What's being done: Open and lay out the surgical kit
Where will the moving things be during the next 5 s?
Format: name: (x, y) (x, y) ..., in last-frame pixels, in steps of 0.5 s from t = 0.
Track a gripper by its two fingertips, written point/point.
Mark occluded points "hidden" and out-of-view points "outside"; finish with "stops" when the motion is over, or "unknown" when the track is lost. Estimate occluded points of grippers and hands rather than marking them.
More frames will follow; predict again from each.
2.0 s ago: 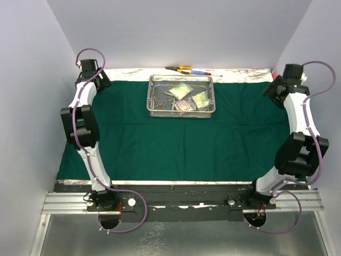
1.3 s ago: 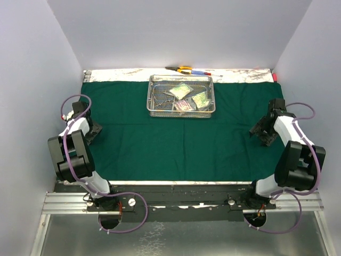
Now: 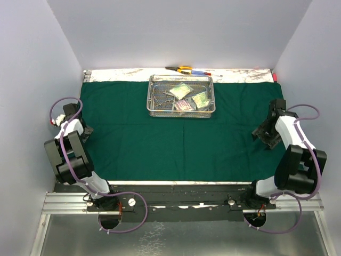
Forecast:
pink printed clear packet: (184, 106) (184, 106) (184, 106) (184, 106) (184, 106) (184, 106) (184, 105) (182, 101) (178, 94) (173, 95) (169, 96)
robot's left gripper: (81, 146)/(88, 137) (80, 149)/(87, 140) (80, 150)/(86, 141) (77, 142)/(83, 132) (105, 106)/(119, 98) (127, 98)/(142, 94) (131, 100)/(144, 96) (134, 100)/(147, 96) (143, 93)/(157, 89) (161, 99)/(171, 95) (167, 102)/(167, 102)
robot's right gripper: (256, 142)/(265, 149) (253, 158)/(260, 164) (253, 163)/(259, 168) (258, 135)/(266, 142) (218, 102)/(227, 106) (183, 100)/(191, 100) (185, 103)/(190, 103) (186, 102)/(186, 102) (184, 85)/(184, 85) (171, 91)/(171, 91) (171, 92)/(175, 91)

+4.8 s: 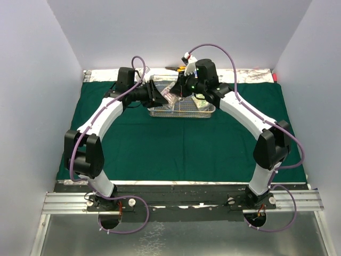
pink printed clear packet: (170, 97) (168, 96) (166, 92) (167, 85) (167, 80) (159, 104) (141, 130) (117, 146) (109, 151) (106, 153) (106, 153)
robot's left gripper: (165, 103)/(168, 102) (166, 103)/(166, 103) (165, 99)/(165, 99) (165, 93)/(165, 93) (166, 89)/(166, 89) (142, 109)/(151, 100) (102, 123)/(115, 114) (85, 123)/(98, 112) (79, 125)/(93, 114) (79, 118)/(93, 106) (95, 97)/(110, 87)
robot's right gripper: (171, 91)/(171, 91) (175, 91)/(186, 93) (174, 89)/(182, 94) (172, 85)/(175, 91) (171, 83)/(171, 84) (173, 96)/(173, 96) (142, 135)/(142, 135) (113, 145)/(113, 145) (110, 153)/(111, 154) (111, 138)/(122, 140) (163, 89)/(171, 91)

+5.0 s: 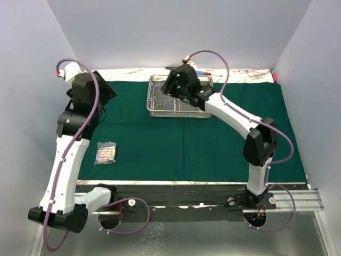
pale green packet: hidden (181, 91) (180, 91) (180, 91) (181, 80) (155, 103) (135, 130) (127, 148) (124, 156) stops
robot's left gripper: (95, 97)/(109, 87) (109, 89)/(123, 82) (112, 87)/(126, 80) (112, 87)/(127, 81) (112, 87)/(126, 80) (105, 91)/(119, 83) (99, 106)/(113, 97) (98, 112)/(113, 103) (98, 113)/(112, 104) (97, 109)/(111, 100) (100, 102)/(114, 93)
robot's right gripper: (162, 89)/(171, 92) (181, 93)/(188, 98) (182, 90)/(187, 95) (185, 94)/(185, 94) (186, 85)/(186, 85) (162, 97)/(162, 97) (132, 143)/(132, 143) (130, 152)/(130, 152) (127, 157)/(130, 157) (136, 133)/(145, 133) (189, 94)/(197, 95)

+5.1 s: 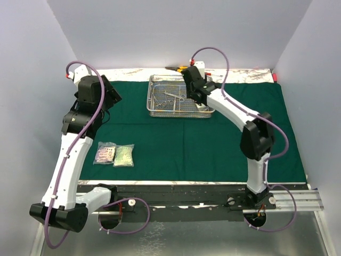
yellow-green printed clear packet: (201, 100) (201, 100) (201, 100) (191, 94) (179, 89) (169, 96) (165, 99) stops
robot's left gripper: (102, 101)/(116, 92) (108, 100)/(122, 91) (112, 99)/(125, 92) (127, 95)/(142, 88) (145, 89)/(158, 81) (157, 95)/(164, 87) (161, 94)/(161, 94) (165, 94)/(165, 94) (167, 92)/(167, 92) (167, 91)/(167, 91) (165, 90)/(165, 90)
robot's right gripper: (192, 93)/(200, 93) (194, 103)/(200, 100) (198, 102)/(200, 101) (193, 86)/(194, 86) (175, 89)/(176, 89) (162, 95)/(163, 95) (158, 98)/(165, 96) (167, 98)/(175, 94) (166, 103)/(170, 98) (167, 103)/(168, 101) (172, 99)/(173, 96)

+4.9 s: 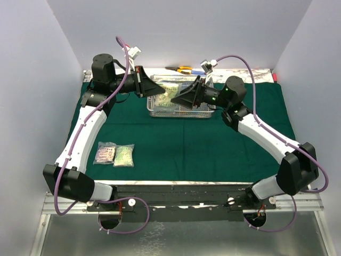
yellow-green printed clear packet: (166, 97) (166, 96) (159, 118) (143, 154) (139, 152) (141, 154) stops
robot's left gripper: (165, 90)/(165, 90) (162, 91)/(164, 91) (117, 105)/(132, 101) (103, 114)/(119, 107) (104, 116)/(119, 109) (104, 116)/(120, 109) (105, 112)/(120, 104) (116, 101)/(130, 95) (123, 102)/(136, 96) (125, 102)/(138, 96) (126, 103)/(139, 97)
robot's right gripper: (171, 100)/(173, 97) (170, 97)/(170, 97) (161, 118)/(161, 118) (145, 151)/(145, 151) (141, 151)/(141, 151) (140, 151)/(147, 155) (147, 132)/(158, 135) (176, 85)/(186, 85) (174, 98)/(179, 97) (175, 102)/(179, 102) (177, 100)/(177, 100)

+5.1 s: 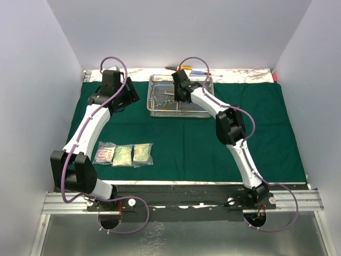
slim steel scalpel handle: (177, 103) (175, 89) (171, 85) (168, 92) (168, 100) (169, 111) (170, 125) (173, 144) (169, 155) (168, 159) (168, 159)
steel surgical scissors: (174, 95) (170, 88) (168, 85) stops
robot's left gripper: (126, 103)/(139, 97) (132, 99)/(145, 94) (147, 96)/(158, 92) (162, 97)/(168, 95) (167, 101)/(170, 100) (169, 102)/(169, 102) (172, 125)/(172, 125) (172, 153)/(172, 153) (168, 158)/(168, 158) (167, 159)/(170, 159) (162, 149)/(175, 148)
robot's right gripper: (178, 99)/(178, 99) (176, 68)/(176, 68) (172, 79)/(172, 79) (168, 85)/(168, 85) (167, 90)/(167, 90) (165, 92)/(167, 94) (185, 102)/(192, 106) (203, 131)/(211, 136) (206, 133)/(213, 138) (206, 135)/(213, 140) (205, 131)/(212, 136)

